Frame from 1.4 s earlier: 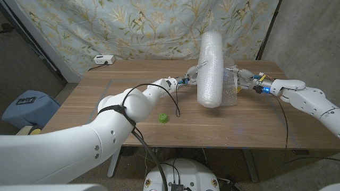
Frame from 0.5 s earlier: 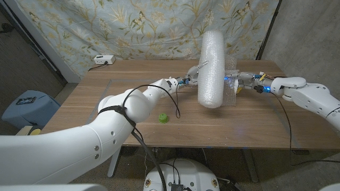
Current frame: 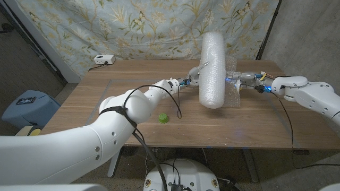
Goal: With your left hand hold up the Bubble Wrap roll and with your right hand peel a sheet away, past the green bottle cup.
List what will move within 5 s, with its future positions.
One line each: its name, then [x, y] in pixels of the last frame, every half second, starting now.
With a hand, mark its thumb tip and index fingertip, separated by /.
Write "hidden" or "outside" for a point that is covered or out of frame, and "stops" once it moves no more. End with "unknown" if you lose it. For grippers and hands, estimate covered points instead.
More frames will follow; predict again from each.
left robot hand: [209, 62]/[217, 68] [209, 62]/[217, 68] [208, 61]/[217, 67] [207, 60]/[217, 67] [206, 58]/[216, 66] [205, 57]/[215, 66] [203, 57]/[214, 65] [202, 57]/[213, 65] [201, 56]/[213, 64] stops
right robot hand: [226, 77]/[224, 79] [227, 77]/[225, 78] [228, 77]/[226, 78] [229, 77]/[228, 78] [230, 77]/[229, 78] [231, 77]/[230, 77] [231, 77]/[230, 77] [232, 77]/[231, 77] stops

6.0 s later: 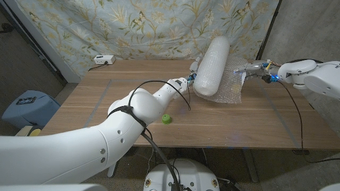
bubble wrap roll: [213, 67] [213, 66] [214, 69] [215, 75] [213, 78] [212, 80] [210, 81] [209, 82] [209, 83] stops
left robot hand: [201, 54]/[214, 62] [201, 52]/[213, 61] [200, 52]/[212, 62] [198, 54]/[211, 64] [197, 56]/[210, 66] [195, 58]/[208, 69] [191, 60]/[206, 71] [189, 61]/[204, 72] stops
right robot hand: [234, 72]/[234, 73] [233, 70]/[233, 72] [232, 70]/[232, 71] [230, 70]/[230, 72] [229, 72]/[229, 73] [227, 73]/[228, 74] [225, 73]/[226, 75] [224, 74]/[225, 75] [226, 74]/[227, 75] [228, 74]/[229, 75] [230, 74]/[231, 75]

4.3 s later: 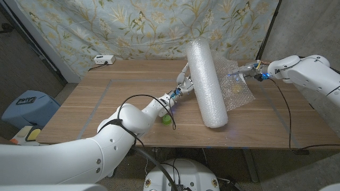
bubble wrap roll: [209, 83] [208, 84] [208, 86] [207, 86] [206, 88] [205, 88] [205, 88] [203, 89] [200, 90] [196, 91] [193, 92]
left robot hand: [189, 62]/[203, 73] [188, 63]/[203, 73] [187, 63]/[202, 74] [186, 63]/[202, 74] [185, 64]/[201, 74] [184, 64]/[200, 74] [183, 64]/[199, 74] [181, 64]/[197, 74] [178, 64]/[194, 74] [175, 65]/[191, 75] [172, 66]/[188, 76]
right robot hand: [227, 74]/[228, 75] [229, 74]/[230, 75] [231, 74]/[232, 75] [233, 74]/[234, 76] [234, 74]/[234, 76] [234, 74]/[235, 76] [234, 74]/[235, 75] [235, 74]/[236, 75] stops

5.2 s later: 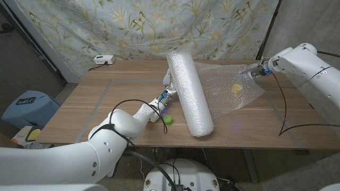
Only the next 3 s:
bubble wrap roll: [192, 93] [190, 94] [188, 94] [185, 95] stops
left robot hand: [171, 66]/[186, 76] [167, 66]/[183, 76] [165, 65]/[180, 75] [162, 63]/[178, 74] [159, 62]/[175, 73] stops

